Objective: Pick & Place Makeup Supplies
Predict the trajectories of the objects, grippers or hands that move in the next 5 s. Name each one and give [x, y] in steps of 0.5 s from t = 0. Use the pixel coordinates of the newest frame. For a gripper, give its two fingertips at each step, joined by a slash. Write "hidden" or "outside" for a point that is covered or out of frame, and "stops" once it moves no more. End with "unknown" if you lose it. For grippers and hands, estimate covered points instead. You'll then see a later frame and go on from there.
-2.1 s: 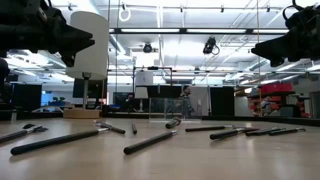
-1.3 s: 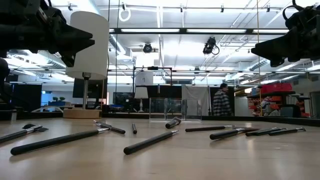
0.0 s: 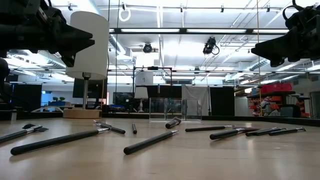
robot's left gripper: [95, 44]/[93, 39] [95, 44]/[93, 39] [95, 44]/[93, 39] [95, 44]/[93, 39] [95, 44]/[93, 39] [95, 44]/[93, 39] [97, 48]/[97, 44] [97, 34]/[96, 28] [100, 40]/[99, 35] [94, 51]/[90, 46] [97, 62]/[94, 58]

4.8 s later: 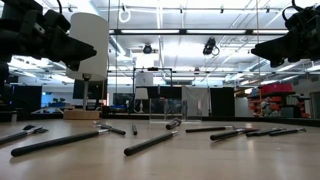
thin black makeup brush: [102, 125] [102, 125] [102, 125] [102, 125] [102, 125] [102, 125] [102, 125] [102, 125] [104, 125] [108, 125] [111, 124]
small black makeup brush: [134, 129] [134, 129] [134, 129] [134, 129] [134, 129] [134, 129] [134, 129] [134, 129] [134, 129] [141, 129] [143, 129]
robot's left gripper: [97, 55]/[93, 51] [99, 71]/[96, 67] [111, 81]/[107, 78] [118, 73]/[114, 71] [119, 72]/[114, 70] [109, 82]/[103, 79] [110, 98]/[105, 98] [108, 112]/[104, 111] [102, 121]/[97, 121] [109, 132]/[104, 132] [110, 131]/[109, 131]
robot's right gripper: [255, 48]/[251, 52] [255, 48]/[251, 52] [255, 48]/[251, 52] [255, 48]/[251, 52] [255, 48]/[251, 52] [258, 41]/[253, 47] [258, 41]/[253, 46] [258, 29]/[253, 35] [255, 31]/[251, 37] [250, 37]/[246, 43] [243, 43]/[239, 49]

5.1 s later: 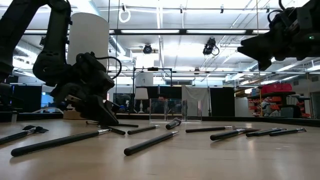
thin black makeup brush: [112, 124] [134, 123] [137, 123] [138, 122] [139, 120] [144, 109] [154, 89] [166, 73] [178, 56] [185, 45] [183, 44]
robot's left gripper: [115, 129]/[114, 129] [142, 125]/[141, 124] [145, 125]/[144, 124] [145, 124]/[145, 124] [147, 122]/[146, 121] [157, 92]/[156, 91] [158, 45]/[156, 40] [158, 47]/[158, 43] [171, 50]/[172, 47] [183, 53]/[184, 50] [183, 44]/[184, 41]
robot's right gripper: [239, 45]/[236, 51] [198, 75]/[198, 78] [161, 99]/[163, 100] [153, 121]/[155, 121] [157, 125]/[158, 125] [158, 125]/[158, 125] [171, 84]/[171, 84] [205, 63]/[205, 63] [200, 51]/[200, 52] [191, 58]/[191, 58] [190, 56]/[190, 57]

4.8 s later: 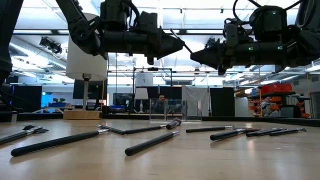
thin black makeup brush: [184, 44] [182, 44] [184, 44] [177, 59] [169, 74] [160, 81] [155, 91] [154, 104] stops
robot's left gripper: [183, 48]/[184, 44] [182, 39]/[184, 35] [183, 35]/[184, 35] [181, 46]/[181, 46] [167, 71]/[168, 71] [162, 66]/[163, 66] [158, 79]/[159, 79] [157, 84]/[159, 84] [157, 68]/[161, 67] [156, 71]/[158, 70] [158, 81]/[161, 80]
robot's right gripper: [190, 56]/[190, 57] [190, 59]/[190, 59] [190, 60]/[191, 61] [198, 92]/[200, 93] [199, 96]/[202, 98] [199, 96]/[202, 98] [199, 96]/[202, 98] [199, 96]/[202, 98] [199, 96]/[202, 98] [196, 81]/[195, 84] [210, 108]/[205, 109]

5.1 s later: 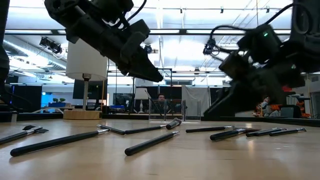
slim black eyeshadow brush: [210, 129] [208, 129] [206, 129] [206, 129] [206, 129] [206, 129] [206, 129] [205, 129] [195, 125] [186, 121] [181, 117]
black angled makeup brush: [287, 132] [287, 132] [287, 132] [287, 132] [287, 132] [287, 132] [287, 132] [287, 132] [284, 132] [280, 132] [279, 132]
robot's left gripper: [159, 81]/[161, 79] [160, 79]/[163, 77] [160, 79]/[163, 77] [160, 79]/[163, 77] [160, 79]/[163, 77] [161, 79]/[163, 77] [161, 78]/[163, 76] [174, 67]/[175, 63] [179, 92]/[180, 89] [169, 106]/[172, 104] [167, 115]/[169, 115]
robot's right gripper: [209, 117]/[204, 117] [211, 133]/[206, 131] [200, 114]/[197, 113] [207, 122]/[203, 121] [202, 116]/[197, 114] [207, 125]/[201, 123] [210, 136]/[206, 135] [203, 132]/[202, 132] [184, 121]/[184, 121] [177, 120]/[177, 119] [177, 118]/[176, 118]

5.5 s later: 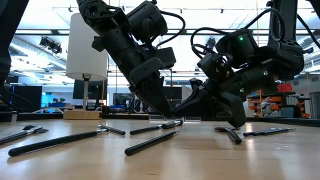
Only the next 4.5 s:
slim black eyeshadow brush: [179, 114] [179, 114] [177, 111] [195, 58] [207, 28] [210, 33] [210, 33] [210, 33] [209, 34] [209, 37]
robot's left gripper: [167, 116]/[168, 116] [168, 115]/[168, 115] [169, 112]/[169, 112] [176, 59]/[177, 59] [199, 41]/[200, 41] [199, 43]/[199, 42] [201, 38]/[201, 38] [200, 42]/[200, 42] [198, 46]/[199, 45] [196, 51]/[197, 50]
robot's right gripper: [175, 114]/[175, 114] [175, 114]/[174, 112] [169, 71]/[170, 70] [212, 33]/[211, 34] [214, 33]/[213, 34] [211, 24]/[209, 26] [208, 34]/[207, 36] [213, 21]/[210, 24] [211, 24]/[211, 24] [211, 24]/[211, 25]

